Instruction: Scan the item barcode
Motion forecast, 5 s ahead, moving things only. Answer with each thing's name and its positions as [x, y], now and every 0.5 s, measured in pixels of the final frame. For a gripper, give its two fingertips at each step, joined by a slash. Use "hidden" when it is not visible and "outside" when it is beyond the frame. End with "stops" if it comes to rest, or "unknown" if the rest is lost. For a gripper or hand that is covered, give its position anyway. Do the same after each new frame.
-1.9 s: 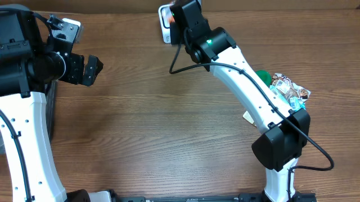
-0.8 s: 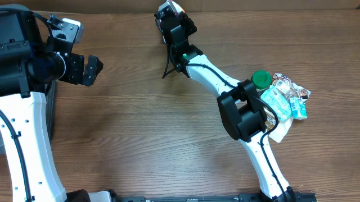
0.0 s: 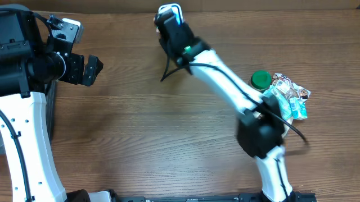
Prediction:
small orange packet: hidden [213, 58] [274, 91] [281, 98] [287, 105] [287, 105] hidden [287, 105] stops
robot's right gripper: [177, 34]/[177, 34] [233, 71]/[233, 71] [282, 94]/[282, 94] [278, 95]/[297, 105] [260, 79]/[285, 88] [270, 109]/[304, 112] [277, 84]/[314, 85] [264, 96]/[301, 87] [248, 116]/[279, 107] [245, 119]/[274, 110] [245, 119]/[274, 110]

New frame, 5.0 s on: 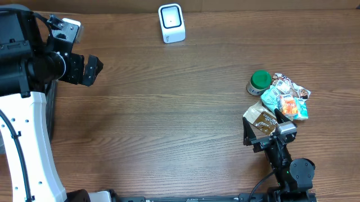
robot's left gripper: [63, 56]/[97, 65] [63, 56]/[97, 65] [62, 56]/[97, 65] [80, 70]/[116, 85] [100, 101]/[132, 113] [106, 113]/[136, 123] stops

